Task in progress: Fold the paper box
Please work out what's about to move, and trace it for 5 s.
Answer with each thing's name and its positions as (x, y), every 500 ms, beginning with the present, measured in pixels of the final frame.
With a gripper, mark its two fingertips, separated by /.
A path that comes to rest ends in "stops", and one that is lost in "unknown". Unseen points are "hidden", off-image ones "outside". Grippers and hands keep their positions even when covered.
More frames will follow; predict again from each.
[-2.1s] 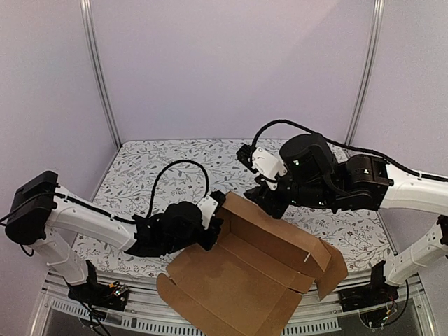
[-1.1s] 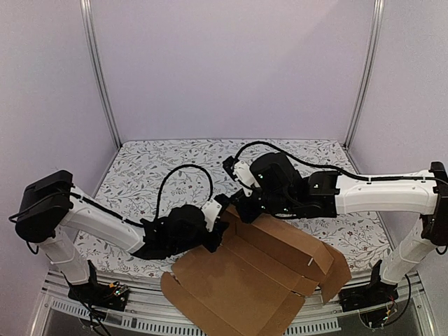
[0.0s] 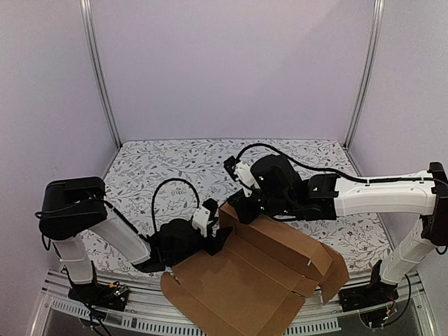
brown cardboard box: (254, 266) (255, 266) (255, 266) (257, 266) (256, 267) (254, 268) (253, 268) (253, 268) (251, 264) (243, 249) (233, 239)
robot's left gripper: (217, 218)/(231, 227) (215, 226)/(229, 237) (219, 220)/(233, 231) (223, 215)/(237, 225) (233, 214)/(235, 216) (231, 214)/(235, 217) (226, 215)/(236, 222) (234, 217)/(235, 217) (232, 217)/(233, 217) (207, 198)/(208, 198) (186, 196)/(187, 196)
robot's right gripper: (229, 202)/(229, 202) (229, 202)/(229, 202) (230, 202)/(230, 202) (232, 202)/(232, 202) (232, 202)/(232, 202) (232, 202)/(232, 202) (232, 202)/(232, 202) (233, 201)/(233, 201) (232, 202)/(236, 199) (251, 181)/(267, 170) (301, 168)/(301, 168)

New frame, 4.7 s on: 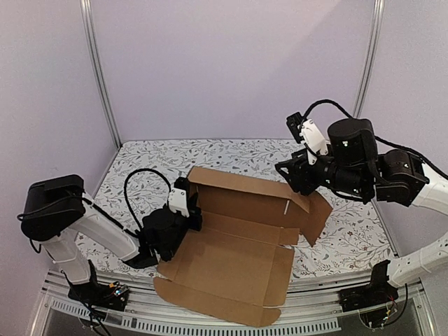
brown cardboard box: (238, 238) (228, 239) (225, 241) (223, 241) (224, 239) (223, 227) (213, 212) (206, 205) (203, 202) (203, 205) (203, 212)
robot's left gripper: (194, 193)/(195, 193) (180, 199)/(180, 199) (175, 202)/(176, 202) (175, 202)/(176, 202) (178, 203)/(179, 203) (172, 196)/(173, 196) (165, 192)/(165, 192) (168, 195)/(168, 195) (169, 195)/(170, 195) (168, 194)/(169, 194) (166, 195)/(166, 195)
robot's right gripper: (276, 167)/(291, 158) (296, 174)/(296, 174) (277, 193)/(277, 193) (261, 194)/(261, 194) (252, 180)/(253, 180) (261, 189)/(261, 189) (296, 195)/(296, 195) (275, 194)/(275, 194) (254, 181)/(254, 181) (243, 182)/(243, 182) (247, 201)/(247, 200)

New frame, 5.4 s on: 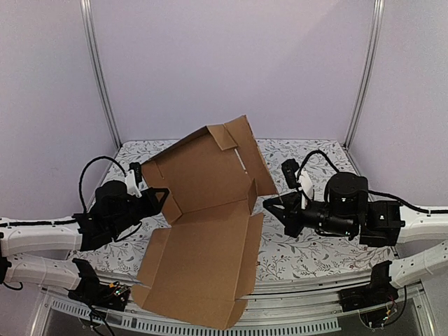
brown cardboard box: (202, 218) (206, 221) (207, 229) (203, 234) (198, 232) (198, 228) (201, 229) (207, 236) (213, 240) (213, 242) (213, 244)
robot's left gripper: (166, 191)/(167, 190) (163, 187)/(163, 187) (167, 187)/(168, 187) (170, 187)/(171, 187) (169, 186)/(169, 186) (161, 186)/(161, 186) (159, 191)/(160, 191) (162, 200)/(163, 200) (165, 206)/(166, 206) (163, 211)/(164, 211) (163, 214)/(164, 214)
robot's right gripper: (264, 204)/(264, 204) (300, 196)/(306, 187) (295, 205)/(303, 186) (274, 220)/(279, 199) (256, 212)/(262, 194) (241, 200)/(252, 185) (234, 193)/(247, 182) (244, 202)/(255, 194) (246, 206)/(258, 199) (241, 207)/(257, 198) (236, 209)/(252, 200)

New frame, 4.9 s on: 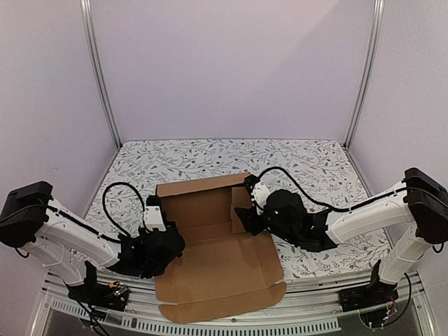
brown cardboard box: (213, 244) (213, 246) (214, 248) (213, 250) (214, 250) (216, 249) (218, 249) (219, 249) (222, 249) (224, 246) (227, 243)
robot's left gripper: (163, 213)/(164, 213) (163, 215)/(164, 215) (166, 216)/(166, 216) (165, 218)/(166, 218) (166, 218)/(167, 218) (167, 218)/(168, 218) (167, 219)/(171, 219) (162, 221)/(183, 220) (152, 223)/(183, 225) (146, 221)/(174, 229) (166, 174)/(188, 186)
robot's right gripper: (236, 208)/(252, 199) (240, 207)/(252, 200) (246, 201)/(254, 197) (245, 205)/(253, 202) (244, 211)/(252, 209) (248, 208)/(250, 207) (251, 206)/(251, 206) (249, 206)/(250, 206) (247, 202)/(248, 202) (250, 194)/(251, 194) (236, 189)/(237, 189)

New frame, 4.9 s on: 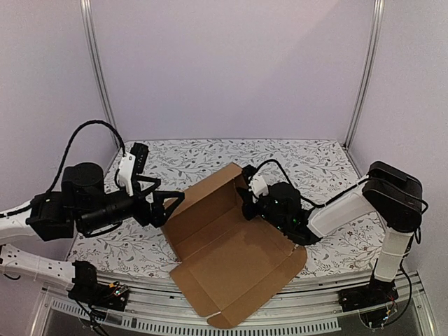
robot's left gripper: (161, 183)/(184, 196) (203, 159)/(208, 161) (227, 163)/(228, 163) (230, 176)/(230, 176) (233, 176)/(234, 176) (236, 179)/(237, 179) (241, 178)/(242, 178) (247, 177)/(247, 177) (248, 182)/(248, 182) stops
robot's right gripper: (239, 188)/(239, 188) (232, 194)/(233, 194) (232, 195)/(232, 194) (232, 198)/(233, 197) (234, 202)/(239, 199) (239, 197)/(242, 195) (242, 196)/(242, 196) (242, 197)/(242, 196) (241, 200)/(246, 197) (241, 201)/(246, 199) (242, 201)/(243, 201)

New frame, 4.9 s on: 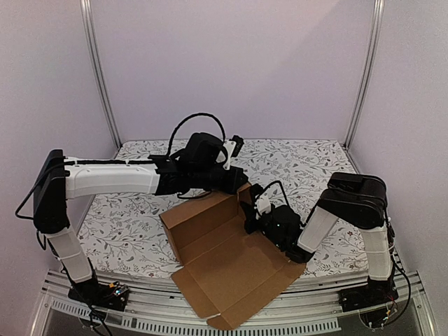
robot's left gripper: (246, 181)/(246, 181) (246, 182)/(246, 182) (246, 182)/(246, 182) (246, 182)/(246, 182) (246, 182)/(246, 182) (246, 182)/(246, 182) (246, 182)/(246, 182) (245, 182)/(246, 182) (244, 182)/(244, 182) (229, 176)/(240, 180) (199, 163)/(218, 172)
robot's right gripper: (242, 201)/(243, 201) (241, 199)/(245, 197) (240, 191)/(245, 189) (241, 190)/(242, 190) (239, 192)/(245, 188) (240, 198)/(247, 195) (242, 200)/(243, 200) (239, 204)/(251, 198) (249, 206)/(266, 196) (270, 197)/(290, 185) (296, 219)/(316, 210)

